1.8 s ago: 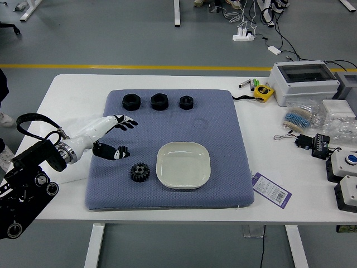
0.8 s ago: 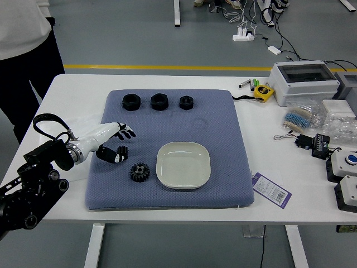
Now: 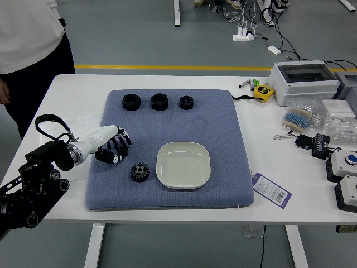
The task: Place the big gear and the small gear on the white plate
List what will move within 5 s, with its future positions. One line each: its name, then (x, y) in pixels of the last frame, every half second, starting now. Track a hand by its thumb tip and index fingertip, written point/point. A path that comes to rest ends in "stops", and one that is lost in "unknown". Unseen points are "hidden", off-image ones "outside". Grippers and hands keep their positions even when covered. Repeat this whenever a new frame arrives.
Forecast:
small black gear: (123, 152) (124, 153) (143, 149) (164, 149) (174, 167) (168, 168) stops
big black gear: (140, 172) (140, 172) (140, 172) (140, 172) (140, 172) (140, 172) (140, 172) (140, 172) (140, 172) (139, 170) (138, 158)
white and black robot hand: (124, 157)/(131, 144) (125, 159)/(130, 147) (143, 155)/(149, 141) (164, 155)/(172, 139) (177, 168)/(184, 146) (172, 165)/(175, 134) (140, 180)/(150, 152) (138, 185)/(152, 159) (141, 183)/(152, 161) (140, 181)/(148, 163) (140, 170)/(147, 152)

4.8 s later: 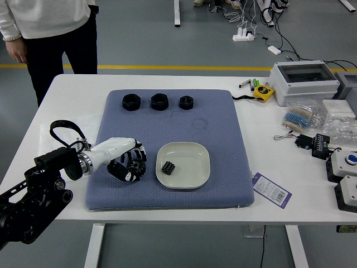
small black gear: (168, 168) (168, 168) (168, 168) (167, 168) (168, 168) (177, 167) stops
big black gear: (136, 167) (141, 146) (177, 154) (193, 154) (189, 156) (194, 161) stops
white and black robot hand: (138, 178)/(145, 160) (144, 157)/(151, 138) (178, 166)/(186, 146) (196, 166)/(202, 146) (191, 166)/(199, 146) (197, 167)/(201, 133) (186, 148)/(182, 114) (158, 120)/(148, 97) (120, 109)/(117, 97) (96, 113)/(101, 105) (81, 122)/(87, 111)

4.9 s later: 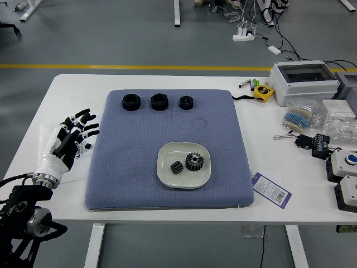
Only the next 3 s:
white and black robot hand: (83, 121)/(89, 110) (73, 124)/(79, 114) (73, 125)/(78, 115) (69, 119)/(75, 109) (67, 118)/(73, 107) stops

